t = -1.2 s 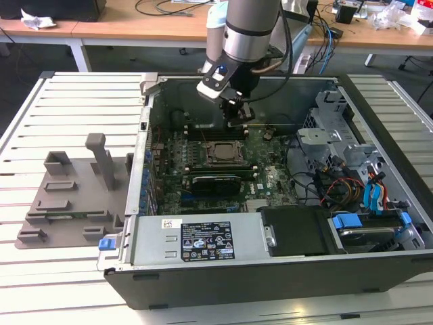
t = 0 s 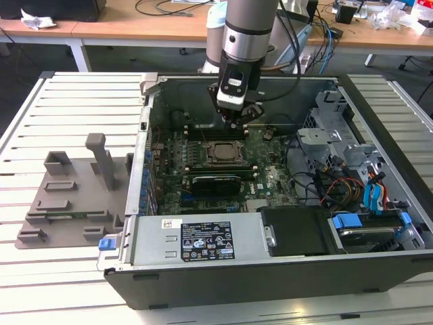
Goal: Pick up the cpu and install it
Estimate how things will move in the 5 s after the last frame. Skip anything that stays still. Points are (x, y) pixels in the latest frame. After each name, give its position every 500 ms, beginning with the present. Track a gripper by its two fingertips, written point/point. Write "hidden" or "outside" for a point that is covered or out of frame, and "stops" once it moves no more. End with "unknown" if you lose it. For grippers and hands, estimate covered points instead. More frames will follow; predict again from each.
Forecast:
gripper: (229, 134)/(229, 134) (230, 134)/(229, 134) (230, 135)/(230, 134) (231, 135)/(231, 135) (231, 135)/(231, 135) (232, 135)/(232, 135) (232, 135)/(232, 135) (232, 133)/(232, 133) (232, 132)/(232, 132) (230, 132)/(230, 132) (220, 132)/(220, 132)

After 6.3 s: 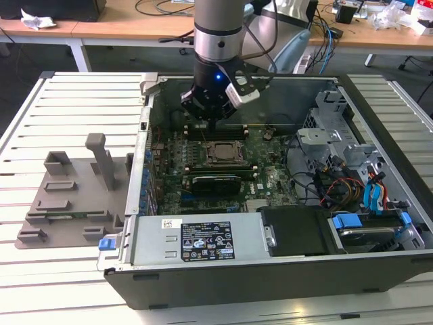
thin metal CPU socket locking lever: (203, 135) (203, 135) (203, 135) (203, 135) (203, 135) (203, 135) (204, 134) (206, 134) (210, 135) (214, 135) (218, 136)
gripper: (212, 132)/(212, 132) (208, 132)/(208, 132) (203, 133)/(203, 133) (196, 131)/(196, 131) (193, 129)/(192, 129) (192, 126)/(192, 126) (195, 126)/(195, 126) (199, 126)/(199, 126) (203, 126)/(202, 126) (206, 126)/(206, 126) (209, 126)/(209, 126)

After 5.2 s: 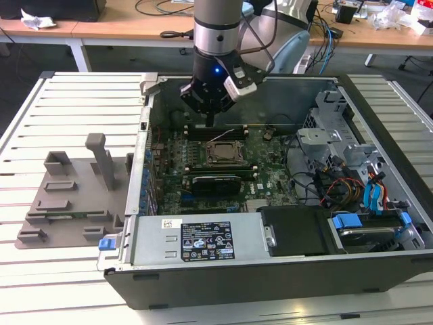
gripper: (209, 126)/(209, 126) (210, 127)/(209, 127) (210, 131)/(210, 131) (211, 133)/(211, 133) (214, 136)/(214, 136) (218, 136)/(217, 136) (222, 138)/(222, 138) (225, 140)/(225, 140) (229, 142)/(229, 142) stops

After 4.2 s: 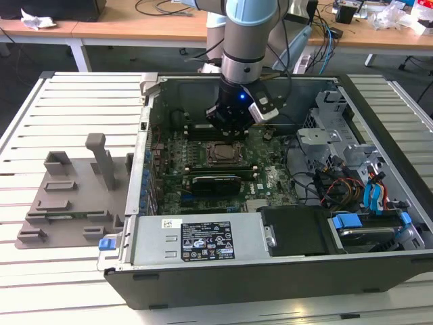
gripper: (230, 142)/(230, 142) (230, 142)/(230, 142) (230, 141)/(230, 141) (230, 141)/(230, 141) (230, 142)/(230, 142) (231, 140)/(231, 140) (231, 139)/(231, 139) (232, 145)/(232, 145) (233, 150)/(233, 150) (234, 154)/(234, 154) (235, 150)/(234, 150)

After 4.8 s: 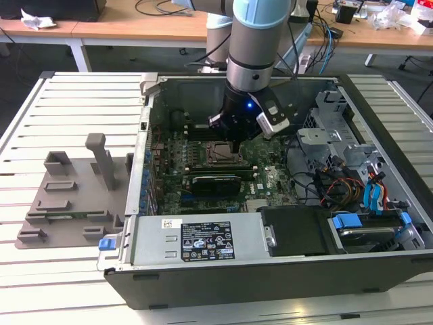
gripper: (234, 152)/(234, 152) (235, 148)/(235, 148) (235, 146)/(235, 146) (236, 141)/(236, 141) (236, 140)/(236, 140) (236, 140)/(236, 140) (238, 148)/(237, 148) (234, 153)/(234, 153) (223, 156)/(223, 156) (215, 160)/(214, 161) (211, 166)/(210, 166)

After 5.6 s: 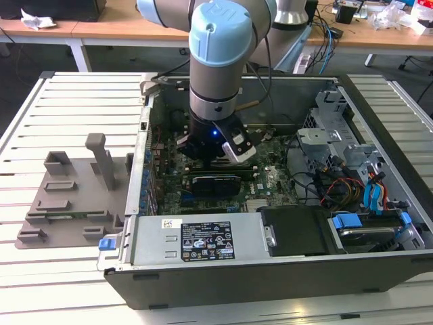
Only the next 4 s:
gripper: (207, 166)/(207, 166) (206, 165)/(205, 165) (205, 163)/(205, 163) (205, 164)/(205, 164) (205, 164)/(205, 164) (207, 164)/(207, 164) (220, 160)/(219, 160) (226, 156)/(226, 156) (227, 147)/(227, 147)

